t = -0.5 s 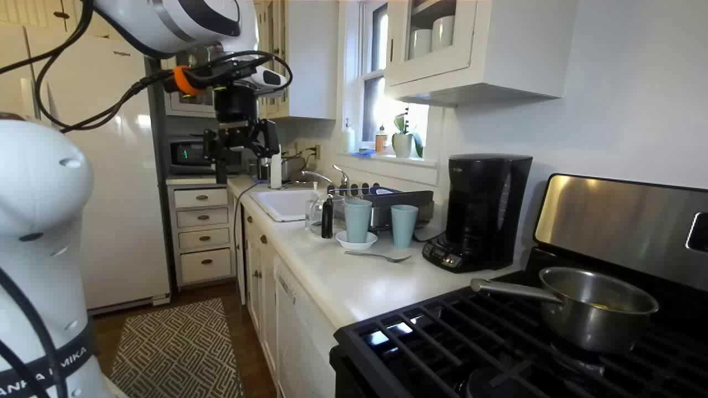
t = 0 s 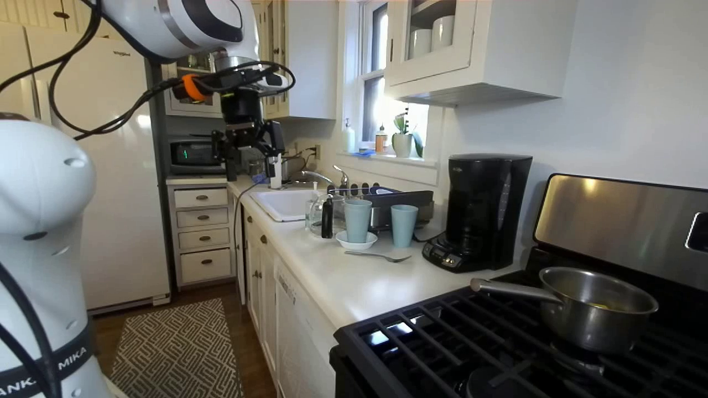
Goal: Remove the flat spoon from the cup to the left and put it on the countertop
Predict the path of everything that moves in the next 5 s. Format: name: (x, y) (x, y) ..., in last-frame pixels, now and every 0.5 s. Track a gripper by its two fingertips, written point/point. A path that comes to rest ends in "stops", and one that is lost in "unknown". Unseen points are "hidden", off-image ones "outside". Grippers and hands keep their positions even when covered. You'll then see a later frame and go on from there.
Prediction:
flat wooden spoon: (353, 213) (353, 213) (353, 213) (353, 213) (353, 213) (353, 213) (353, 213) (352, 209) (349, 199) (348, 178) (359, 152)
gripper: (271, 177)/(236, 181) (295, 173)/(265, 177) (326, 170)/(297, 175) (345, 176)/(318, 181) (356, 181)/(329, 187) (356, 189)/(341, 193) (353, 192)/(341, 195) (347, 194)/(346, 194) (344, 184)/(344, 185) (340, 156)/(339, 156) (347, 127)/(346, 127)

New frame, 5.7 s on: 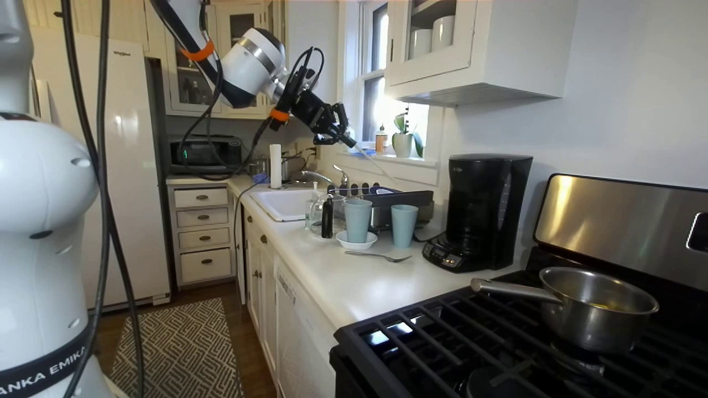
flat wooden spoon: (374, 164) (370, 186) (374, 205) (380, 222) (383, 236) (386, 251) (388, 261) (388, 270) stops
gripper: (354, 143)/(354, 144) (346, 174)/(346, 175) (347, 183)/(347, 184) (358, 209)/(358, 210) (363, 227)/(363, 228) (364, 241)/(364, 242) (364, 252)/(363, 252) (365, 247)/(361, 256) (366, 235)/(358, 257) (367, 228)/(353, 253) (373, 205)/(350, 228)

